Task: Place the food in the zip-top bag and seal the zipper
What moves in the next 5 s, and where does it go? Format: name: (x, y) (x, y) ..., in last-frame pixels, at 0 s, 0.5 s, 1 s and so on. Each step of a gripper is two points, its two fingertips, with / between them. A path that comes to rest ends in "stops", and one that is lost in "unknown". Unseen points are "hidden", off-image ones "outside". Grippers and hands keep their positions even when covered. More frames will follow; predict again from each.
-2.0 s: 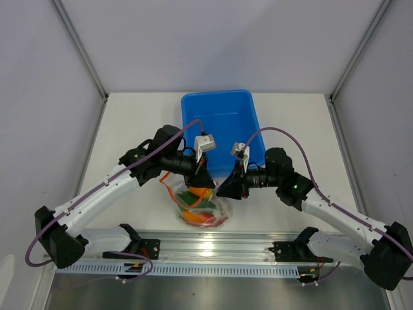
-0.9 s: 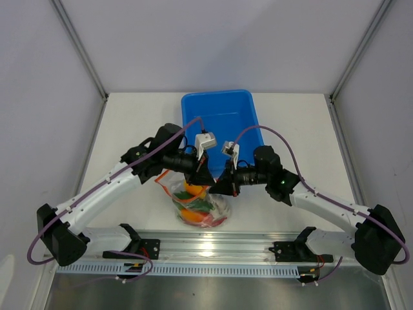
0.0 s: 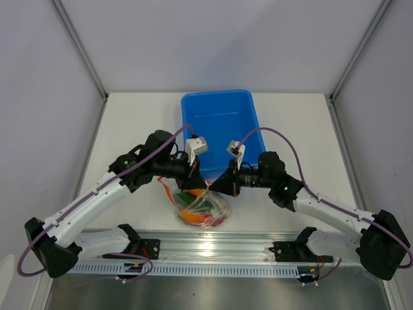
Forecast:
robot's left gripper: (207, 186)/(207, 186) (209, 187)/(209, 187) (209, 185)/(210, 188) (209, 184)/(209, 184) (204, 181)/(206, 186) (204, 184)/(204, 184) (204, 184)/(204, 184) (202, 180)/(205, 186) (206, 175)/(209, 181) (210, 175)/(211, 177) (209, 176)/(209, 176)

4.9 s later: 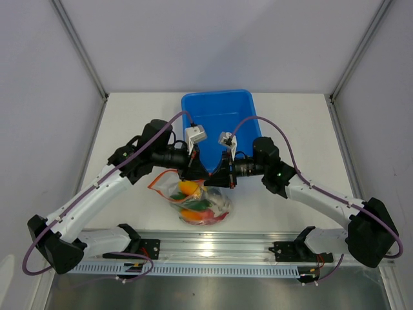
clear zip-top bag of vegetables with orange zipper: (195, 198) (196, 199) (197, 201) (196, 202) (196, 202) (196, 202) (196, 202) (181, 201) (182, 206) (182, 209) (183, 209)
robot's left gripper: (210, 176)/(210, 176) (206, 178)/(206, 178) (199, 181)/(199, 181) (199, 184)/(199, 184) (199, 184)/(199, 184) (199, 184)/(199, 184) (198, 182)/(198, 182) (190, 181)/(190, 181) (187, 186)/(187, 186) (189, 191)/(189, 191) (190, 191)/(190, 191)
robot's right gripper: (204, 183)/(204, 183) (202, 182)/(202, 182) (202, 182)/(202, 182) (198, 181)/(198, 177) (198, 185)/(198, 182) (200, 182)/(200, 182) (200, 178)/(200, 178) (203, 176)/(203, 176) (210, 179)/(210, 179) (203, 185)/(205, 176) (196, 190)/(195, 184)

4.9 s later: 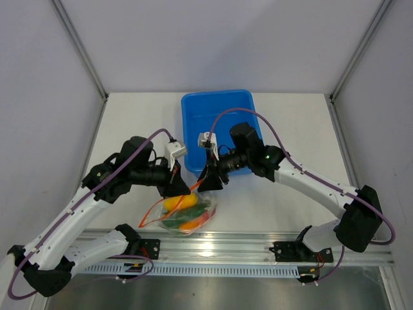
clear zip-top bag of vegetables with orange zipper: (183, 209) (183, 211) (183, 209) (187, 204) (196, 199) (204, 196) (207, 197) (208, 197) (208, 197) (205, 195) (205, 194)
robot's left gripper: (190, 191)/(190, 191) (190, 191)/(190, 191) (190, 189)/(190, 190) (192, 184)/(193, 185) (191, 186)/(192, 186) (186, 189)/(186, 189) (177, 195)/(178, 197) (170, 198)/(175, 201) (181, 178)/(189, 188) (199, 176)/(208, 187) (204, 173)/(212, 183)
robot's right gripper: (197, 190)/(197, 183) (195, 191)/(194, 189) (193, 187)/(193, 187) (204, 180)/(204, 180) (221, 175)/(221, 175) (233, 176)/(233, 176) (235, 178)/(235, 178) (236, 179)/(236, 179) (234, 181)/(234, 181) stops

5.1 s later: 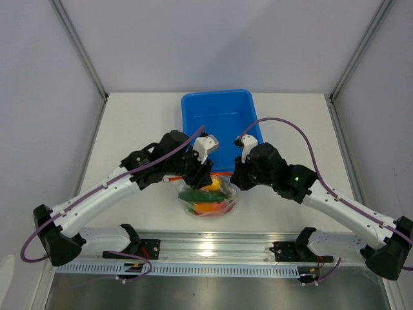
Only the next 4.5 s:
clear zip-top bag of vegetables with orange zipper: (205, 194) (206, 196) (195, 199) (174, 195) (161, 177) (149, 160) (143, 154) stops
robot's left gripper: (205, 173)/(212, 182) (209, 185)/(209, 185) (193, 187)/(193, 187) (162, 184)/(162, 184) (143, 167)/(143, 167) (140, 138)/(140, 138) (129, 144)/(129, 144) (120, 153)/(132, 137) (106, 138)/(122, 123) (164, 155)/(181, 153)
robot's right gripper: (231, 180)/(231, 180) (229, 181)/(229, 181) (223, 183)/(233, 177) (224, 181)/(236, 175) (225, 180)/(236, 174) (224, 180)/(236, 174) (223, 181)/(235, 175) (223, 182)/(234, 176) (226, 180)/(241, 174) (239, 185)/(260, 183)

